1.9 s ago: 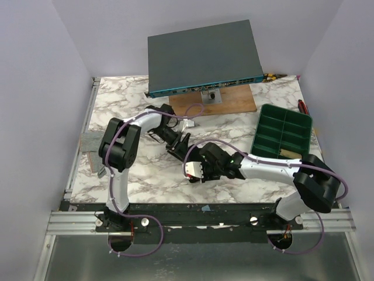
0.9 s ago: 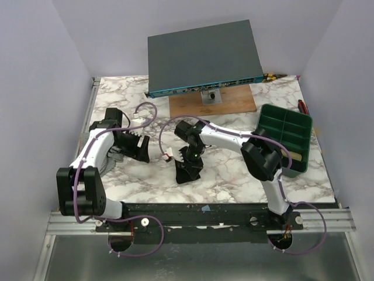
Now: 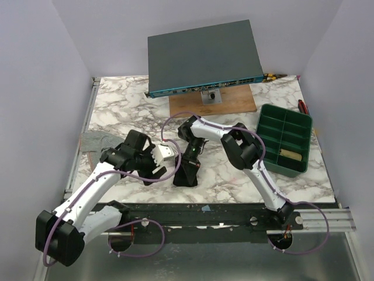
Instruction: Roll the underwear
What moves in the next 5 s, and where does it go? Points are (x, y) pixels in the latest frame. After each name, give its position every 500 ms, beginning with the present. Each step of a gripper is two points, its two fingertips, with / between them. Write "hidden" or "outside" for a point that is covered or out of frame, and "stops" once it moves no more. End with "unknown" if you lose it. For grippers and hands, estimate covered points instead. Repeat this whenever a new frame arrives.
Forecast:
black underwear: (186, 172) (185, 172) (185, 172) (185, 170) (185, 169) (184, 167) (182, 166) (183, 165) stops
robot's left gripper: (153, 165)/(159, 180) (174, 172)/(175, 189) (181, 175)/(180, 192) (182, 179)/(182, 187) (182, 181)/(182, 183) (181, 176)/(181, 179) (181, 175)/(182, 178) (182, 173)/(182, 174) (180, 172)/(181, 173) stops
robot's right gripper: (190, 184)/(190, 184) (190, 184)/(190, 184) (190, 184)/(190, 184) (190, 184)/(190, 184) (192, 183)/(193, 182) (196, 177)/(198, 172) (195, 161)/(200, 153) (196, 156)/(202, 148) (205, 153)/(211, 145) (217, 152)/(224, 145) (212, 162)/(216, 151)

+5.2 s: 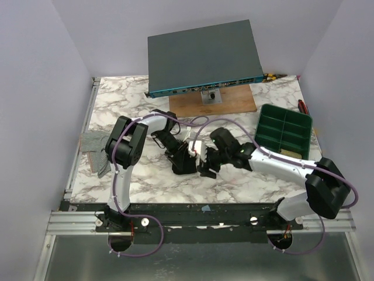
robot's left gripper: (181, 169)/(182, 170) (182, 169)/(183, 170) (181, 169)/(183, 170) (181, 169)/(182, 170) (179, 169)/(183, 169) (169, 159)/(177, 162) (156, 156)/(163, 162) (146, 157)/(154, 164) (161, 155)/(166, 169) (176, 159)/(176, 178) (179, 161)/(180, 179)
robot's right gripper: (200, 174)/(202, 160) (193, 176)/(192, 162) (189, 175)/(189, 162) (187, 170)/(187, 165) (186, 168)/(186, 168) (184, 171)/(184, 170) (183, 172)/(183, 171) (182, 170)/(182, 169) (183, 169)/(183, 168) (184, 170)/(184, 170) (189, 175)/(189, 175)

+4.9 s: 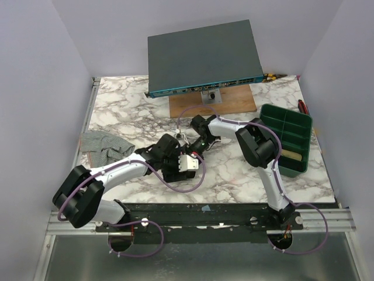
black underwear: (183, 164) (191, 164) (196, 164) stops
robot's left gripper: (177, 161)/(177, 178) (187, 162)/(188, 179) (192, 162)/(194, 178) (192, 165)/(194, 179) (191, 169)/(193, 177) (191, 167)/(194, 180) (195, 166)/(196, 181) (195, 168)/(196, 180) (195, 172)/(195, 175) stops
robot's right gripper: (187, 174)/(187, 174) (195, 176)/(195, 175) (203, 174)/(203, 174) (204, 174)/(204, 173) (204, 173)/(204, 173) (204, 173)/(204, 173) (204, 173)/(204, 173) (204, 173)/(204, 173) (204, 173)/(205, 173) (208, 168)/(213, 163) (219, 153)/(226, 147)

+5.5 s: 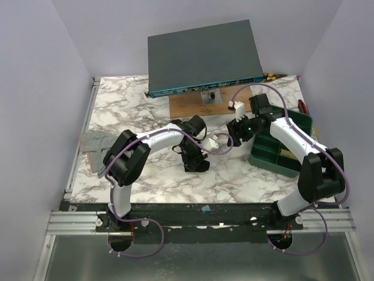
black underwear: (197, 164) (195, 164) (195, 164) (195, 164) (195, 164) (195, 164) (194, 163) (193, 163) (192, 163) stops
robot's right gripper: (228, 144)/(236, 138) (226, 150)/(232, 142) (227, 152)/(232, 142) (218, 169)/(221, 157) (207, 177)/(208, 162) (202, 173)/(203, 158) (198, 170)/(200, 155) (195, 167)/(196, 154) (194, 166)/(196, 154) (194, 165)/(195, 154) (194, 161)/(194, 160)

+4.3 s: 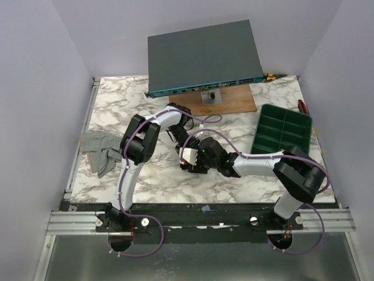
black underwear: (192, 162) (191, 161) (190, 161) (188, 162) (188, 162) (190, 162) (191, 163) (198, 156) (220, 141) hidden hidden
robot's left gripper: (190, 166)/(191, 166) (188, 165)/(190, 166) (182, 162)/(190, 164) (175, 160)/(186, 163) (164, 157)/(176, 161) (159, 151)/(170, 161) (163, 153)/(172, 169) (162, 149)/(171, 166) (162, 146)/(172, 162) (162, 142)/(173, 159) (163, 141)/(173, 158)
robot's right gripper: (195, 165)/(196, 152) (194, 162)/(194, 159) (194, 163)/(194, 160) (191, 166)/(191, 163) (191, 167)/(192, 163) (194, 167)/(195, 163) (195, 167)/(196, 164) (203, 165)/(204, 161) (226, 144)/(228, 140) (269, 137)/(273, 134) (272, 140)/(275, 137)

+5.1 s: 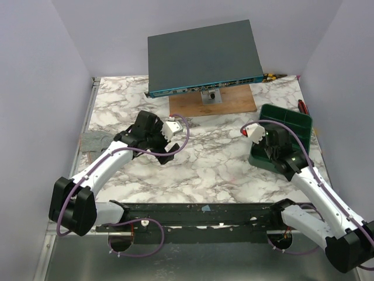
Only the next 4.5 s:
robot's right gripper: (272, 140)/(275, 136) (272, 146)/(274, 143) (270, 157)/(272, 153) (265, 156)/(267, 152) (264, 156)/(265, 152) (262, 157)/(263, 153) (260, 159)/(261, 155) (260, 159)/(263, 150) stops

